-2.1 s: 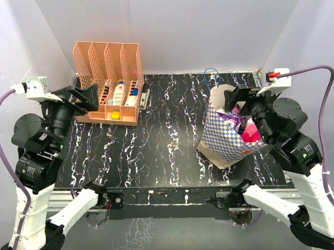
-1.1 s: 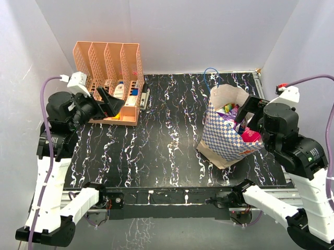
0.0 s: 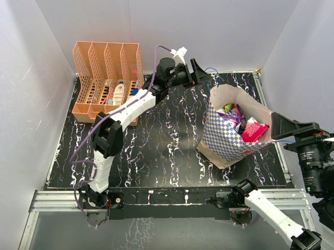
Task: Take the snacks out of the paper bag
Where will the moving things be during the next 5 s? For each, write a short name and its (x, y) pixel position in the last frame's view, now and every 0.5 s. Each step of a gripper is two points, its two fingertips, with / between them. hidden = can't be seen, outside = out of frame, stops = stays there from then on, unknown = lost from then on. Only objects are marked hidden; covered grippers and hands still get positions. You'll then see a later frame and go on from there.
blue checkered paper bag: (233, 127) (233, 127) (225, 126) (183, 121) (152, 129) (150, 130) (149, 130) (149, 131) (147, 133) (147, 136) (146, 138)
red crisp packet: (253, 132) (253, 132) (244, 126) (200, 112) (165, 115) (162, 116) (162, 116) (162, 119) (161, 124) (160, 127) (159, 127)
purple Fox's berries packet: (230, 122) (230, 122) (218, 120) (173, 118) (142, 129) (139, 131) (138, 132) (138, 134) (138, 137) (137, 139) (135, 140)
second purple candy packet: (235, 114) (235, 114) (222, 113) (170, 111) (134, 122) (132, 123) (132, 123) (134, 124) (136, 125) stops
robot's left gripper: (202, 82)/(211, 78) (212, 76)/(213, 75) (194, 84)/(195, 83) (145, 95)/(146, 95) (121, 113)/(121, 112) (117, 116)/(119, 114) (109, 121)/(115, 116) (106, 119)/(111, 115) (105, 113)/(106, 112) (106, 115)/(107, 114) (112, 118)/(118, 114)
robot's right gripper: (273, 111)/(292, 119) (273, 113)/(291, 120) (248, 113)/(270, 113) (217, 111)/(236, 108) (204, 112)/(224, 111) (196, 97)/(217, 102) (182, 89)/(192, 91) (180, 88)/(182, 88) (176, 96)/(177, 95) (177, 101)/(177, 101) (184, 101)/(185, 101)

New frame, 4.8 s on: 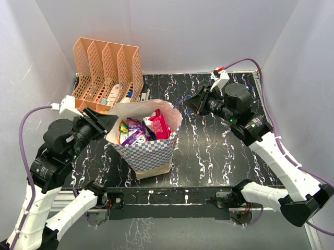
blue checkered paper bag: (147, 137) (146, 138) (146, 138) (150, 133) (146, 137) (140, 140) (142, 141) (142, 141) (141, 141) stops
red crisp packet: (159, 127) (159, 127) (159, 127) (165, 127) (163, 135) (155, 140) (160, 142) (159, 142) stops
purple Fox's berries packet: (135, 140) (135, 139) (135, 139) (142, 135) (137, 137) (129, 141) (130, 143) (131, 143) (132, 143) (133, 143) (129, 146)
second purple candy packet: (135, 127) (134, 127) (134, 127) (140, 124) (141, 123) (133, 125) (133, 127) (133, 127) (134, 127) (135, 127) (136, 130)
robot's left gripper: (112, 118)/(117, 116) (113, 116)/(121, 112) (112, 117)/(118, 114) (104, 102)/(105, 101) (103, 93)/(104, 93) (101, 92)/(103, 91) (120, 100)/(120, 100) (120, 98)/(121, 98) (122, 98)/(123, 98) (126, 104)/(127, 104) (136, 118)/(136, 118)
robot's right gripper: (184, 101)/(185, 101) (185, 101)/(186, 101) (185, 101)/(186, 101) (186, 108)/(187, 108) (177, 126)/(177, 125) (174, 132)/(175, 132) (194, 141)/(208, 139) (181, 116)/(198, 108) (161, 152)/(174, 147) (155, 153)/(162, 152) (157, 144)/(159, 144)

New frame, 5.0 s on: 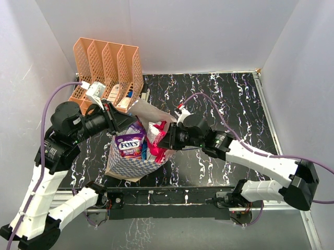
red crisp packet: (157, 141) (155, 134) (154, 116) (188, 112) (239, 124) (235, 129) (227, 125) (220, 120) (214, 117) (209, 116) (209, 116)
robot's left gripper: (136, 118)/(136, 118) (135, 119)/(135, 119) (134, 117)/(134, 117) (132, 114)/(132, 114) (130, 112)/(131, 112) (131, 113)/(131, 113) (130, 114)/(131, 114) (130, 115)/(131, 115) (130, 115)/(131, 115) (129, 117)/(130, 117) (133, 117)/(134, 117)
robot's right gripper: (157, 145)/(159, 145) (157, 130)/(158, 130) (152, 117)/(153, 117) (206, 86)/(207, 86) (230, 114)/(231, 114) (234, 114)/(236, 115) (190, 113)/(200, 112) (205, 106)/(223, 109) (203, 105)/(218, 112) (198, 103)/(213, 107) (190, 134)/(204, 136)

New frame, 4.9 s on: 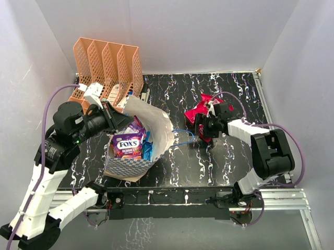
blue checkered paper bag: (138, 140) (139, 140) (139, 141) (139, 143) (136, 146) (136, 150) (137, 150) (139, 150) (146, 148) (153, 146) (157, 146)
purple Fox's berries packet: (127, 147) (128, 147) (129, 147) (133, 147) (132, 148) (128, 153) (129, 154) (130, 154) (141, 149) (148, 146) (149, 147)
second purple candy packet: (135, 129) (135, 129) (136, 129) (138, 129) (136, 132) (133, 135) (136, 136) (138, 136) (150, 136) (162, 138) (166, 140)
robot's left gripper: (133, 118)/(134, 118) (128, 113)/(128, 113) (126, 111)/(127, 111) (108, 100)/(109, 100) (107, 96)/(108, 96) (128, 112)/(128, 112) (131, 117)/(132, 117) (133, 114)/(134, 114) (135, 110)/(136, 110) (149, 91)/(150, 91) (149, 105)/(149, 105)
robot's right gripper: (190, 134)/(203, 136) (188, 120)/(202, 119) (174, 138)/(178, 138) (154, 153)/(155, 153) (150, 154)/(151, 153) (170, 164)/(175, 162) (178, 146)/(197, 140) (155, 136)/(168, 120) (154, 115)/(156, 113) (180, 115)/(181, 114) (181, 131)/(190, 125)

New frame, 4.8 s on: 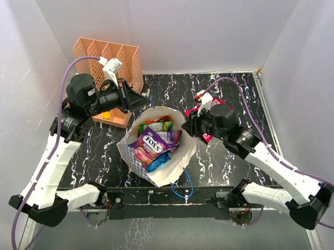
purple Fox's berries packet: (149, 147) (149, 148) (149, 148) (147, 148) (146, 148) (146, 149) (150, 143) (166, 129) (204, 98) (219, 92) (216, 102)
robot's left gripper: (150, 100)/(150, 100) (149, 109)/(149, 109) (149, 108)/(150, 108) (149, 106)/(150, 107) (151, 107)/(152, 107) (151, 108)/(152, 108) (148, 109)/(148, 110) (143, 112)/(144, 112) (142, 112)/(143, 112) (144, 113)/(145, 113) (148, 113)/(148, 113)
robot's right gripper: (181, 126)/(185, 123) (184, 126)/(199, 115) (160, 159)/(166, 144) (151, 150)/(164, 140) (151, 148)/(168, 139) (148, 153)/(155, 148) (151, 151)/(152, 151) (173, 132)/(174, 132) (217, 98)/(219, 98) (224, 90)/(226, 90) (218, 106)/(219, 106)

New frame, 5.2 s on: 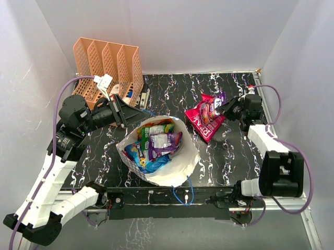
blue checkered paper bag: (158, 151) (157, 150) (157, 149) (157, 149) (157, 149) (156, 149) (156, 150) (155, 149) (155, 149) (155, 148) (155, 145)
purple Fox's berries packet: (212, 108) (205, 113) (202, 115) stops
robot's right gripper: (216, 108)/(217, 109) (210, 117)/(211, 117) (214, 110)/(221, 113) (196, 103)/(209, 103) (167, 131)/(174, 118) (150, 154)/(161, 139) (145, 146)/(161, 143) (146, 140)/(162, 141) (158, 140)/(159, 141) (154, 141)/(155, 141) (162, 133)/(163, 133)

